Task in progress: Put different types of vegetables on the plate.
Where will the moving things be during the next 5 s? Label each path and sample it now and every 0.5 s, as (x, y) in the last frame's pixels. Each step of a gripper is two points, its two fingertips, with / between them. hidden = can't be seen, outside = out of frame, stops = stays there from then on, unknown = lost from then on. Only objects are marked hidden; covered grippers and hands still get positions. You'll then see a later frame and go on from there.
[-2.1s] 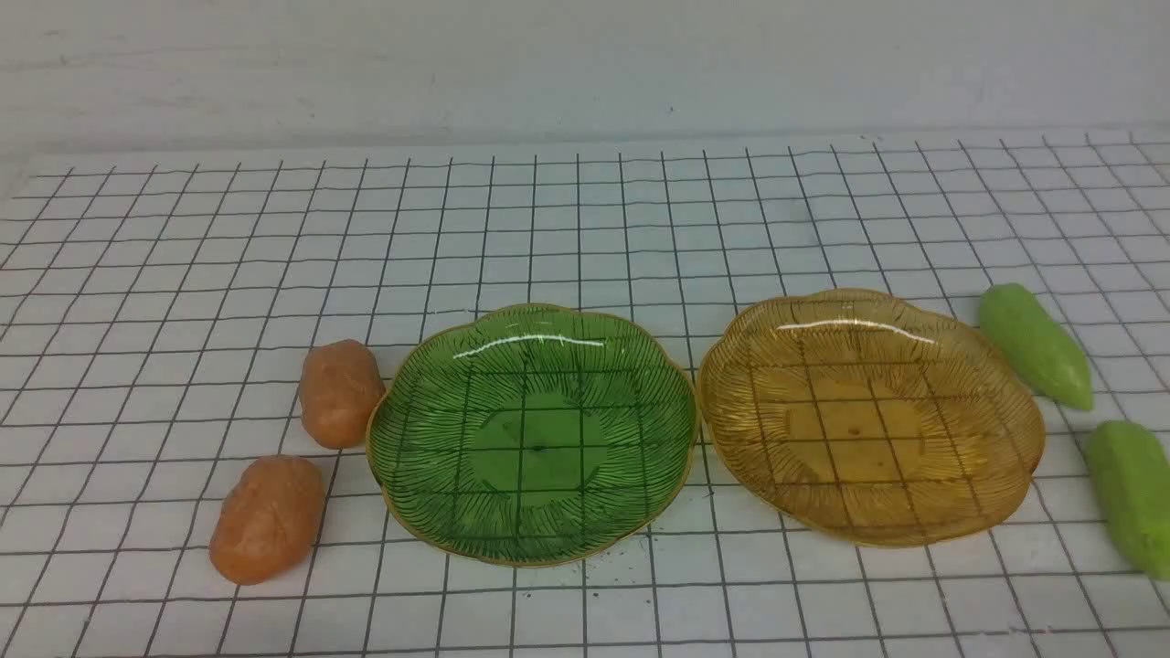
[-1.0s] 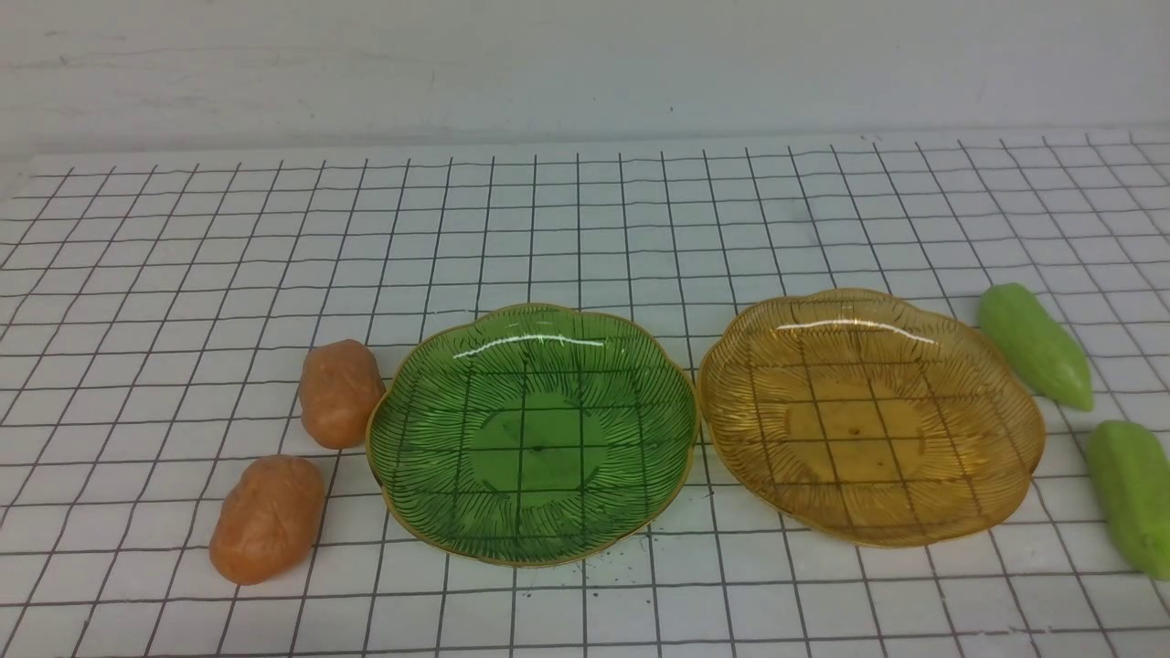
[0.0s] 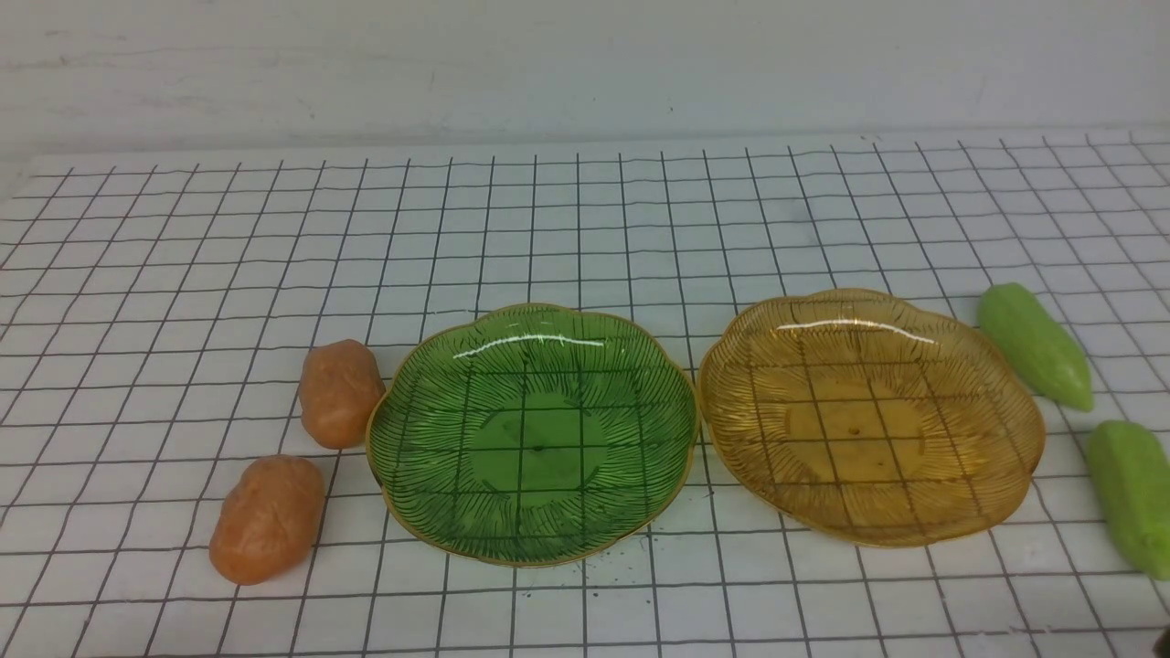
green gourd: (1137, 499) (1137, 499) (1137, 499) (1137, 499) (1138, 501) (1139, 503) (1059, 493) (927, 474) (819, 458) (811, 456) (829, 459)
robot's left gripper: outside (173, 624)/(173, 624) outside outside outside outside outside outside outside stops
robot's right gripper: outside outside (1105, 620)/(1106, 620) outside (1141, 534)/outside (1110, 546)/outside outside (878, 415)/(931, 411) (826, 455)/(908, 444) (959, 278)/(1047, 267) (1009, 354)/(1089, 350)

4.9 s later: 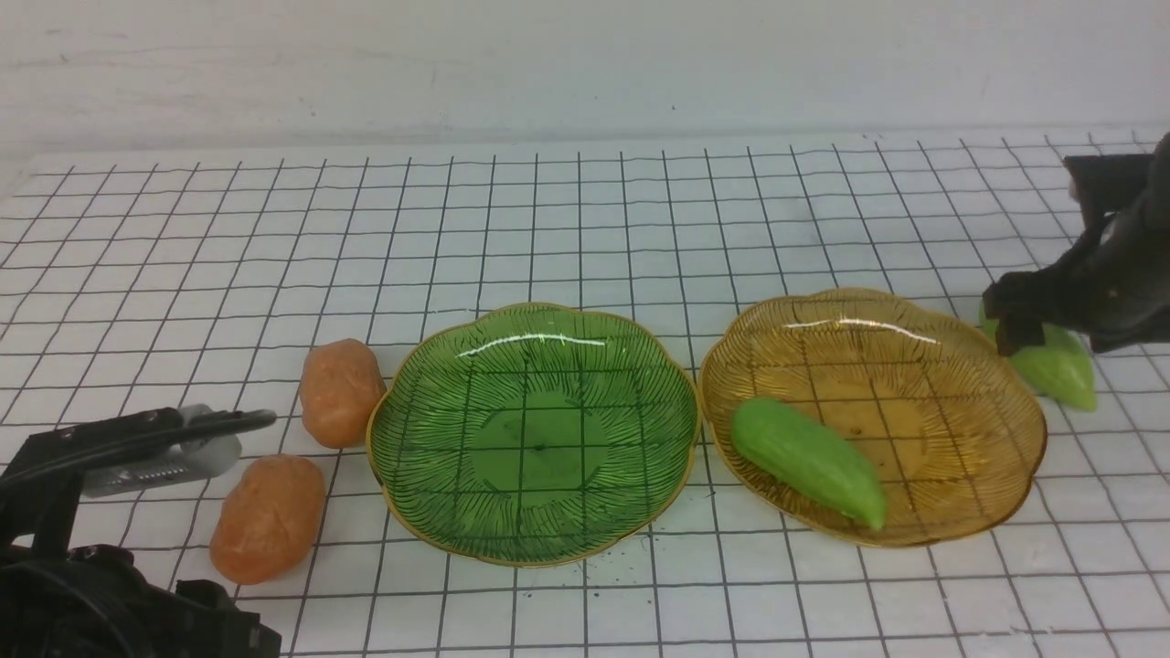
brown potato: (342, 393) (342, 393) (342, 393) (342, 393) (305, 393) (271, 386) (296, 391) (305, 395) stops
green gourd: (810, 461) (883, 457) (878, 467) (879, 464) (804, 459) stops
green gourd: (1037, 344) (1037, 332) (1049, 331) (1049, 331) (1048, 334) (1049, 336) (1062, 334) (1040, 272) (931, 347) (876, 419) (879, 419)
green translucent plate: (534, 433) (534, 433) (534, 433) (534, 433) (505, 433) stops
amber translucent plate: (872, 417) (918, 417) (918, 417) (918, 417) (843, 408) stops
robot's left gripper: outside/(268, 656) outside/(268, 655) (216, 655)/(267, 651) (217, 653)/(268, 648) (217, 648)/(268, 644) (217, 647)/(268, 643) (217, 647)/(268, 643) (217, 647)/(268, 643) (217, 647)/(268, 643) (216, 627)/(266, 623) (116, 541)/(184, 536)
robot's right gripper: (1010, 346)/(1092, 343) (1004, 349)/(1084, 347) (1050, 311)/(1136, 308) (1125, 429)/(1126, 429) (1020, 447)/(1020, 447) (1081, 332)/(1091, 331) (1042, 353)/(1122, 348) (1063, 341)/(1120, 336) (893, 389)/(943, 390) (871, 440)/(947, 427) (933, 377)/(1021, 370)

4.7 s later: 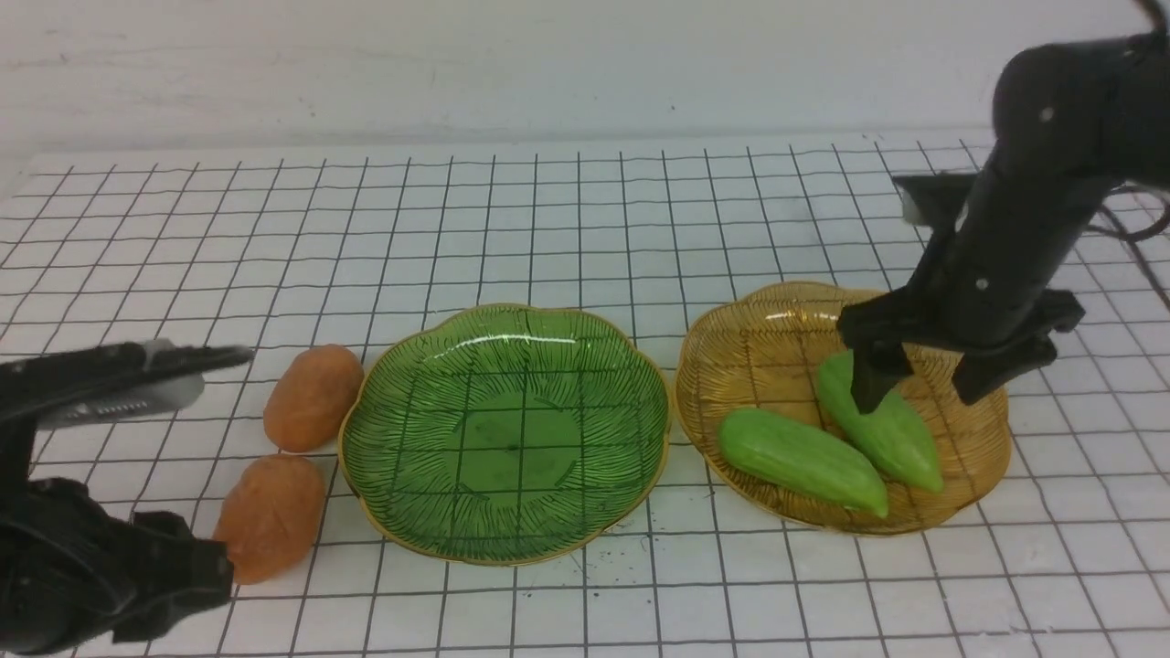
brown potato: (267, 517) (267, 517) (264, 516) (251, 532) (327, 423) (483, 405) (538, 418) (532, 405) (517, 396) (537, 421) (556, 444)
brown potato: (314, 397) (314, 397) (314, 397) (314, 397) (314, 397) (314, 397) (314, 397) (315, 397) (310, 394) (358, 380) (424, 374)
robot's left gripper: (174, 594)/(228, 589) (133, 544)/(223, 536) (187, 532)/(276, 521) (207, 562)/(272, 554) (211, 450)/(280, 435) (480, 419)/(539, 411) (452, 367)/(539, 361) (273, 346)/(356, 338) (295, 387)/(357, 381) (244, 313)/(316, 312) (431, 385)/(494, 392)
robot's right gripper: (866, 405)/(955, 396) (1023, 467)/(1109, 453) (1088, 567)/outside (1089, 567)/outside (1089, 567)/outside (1087, 568)/outside (1089, 567)/outside (1089, 567)/outside (1089, 567)/outside (1088, 568)/outside (1125, 557)/(1151, 549)

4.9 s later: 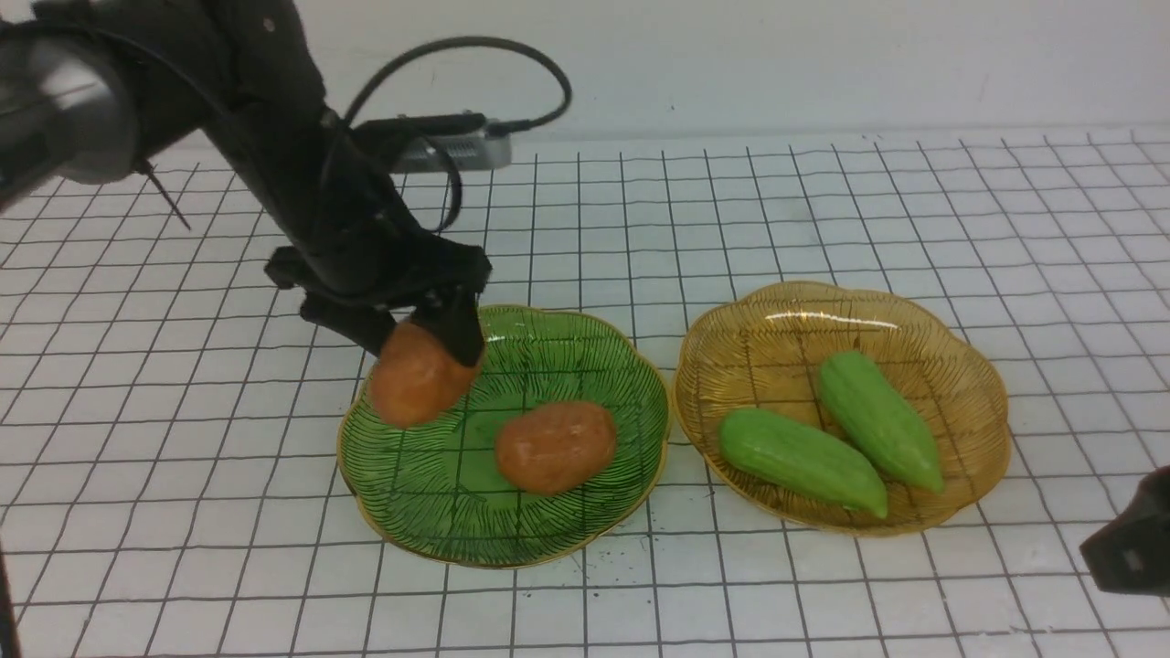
brown potato: (424, 367) (422, 393) (420, 419) (419, 433) stops
robot's left gripper: (401, 353)/(466, 357) (442, 408)/(506, 418) (447, 364)/(506, 374) (478, 317)/(478, 317) (461, 312)/(461, 312) (430, 262)/(430, 262) (340, 191)/(340, 191) (122, 421)/(122, 421) (172, 477)/(172, 477) (189, 521)/(189, 521) outside
robot's right gripper: (1101, 565)/(1160, 548) outside outside outside outside outside outside stops

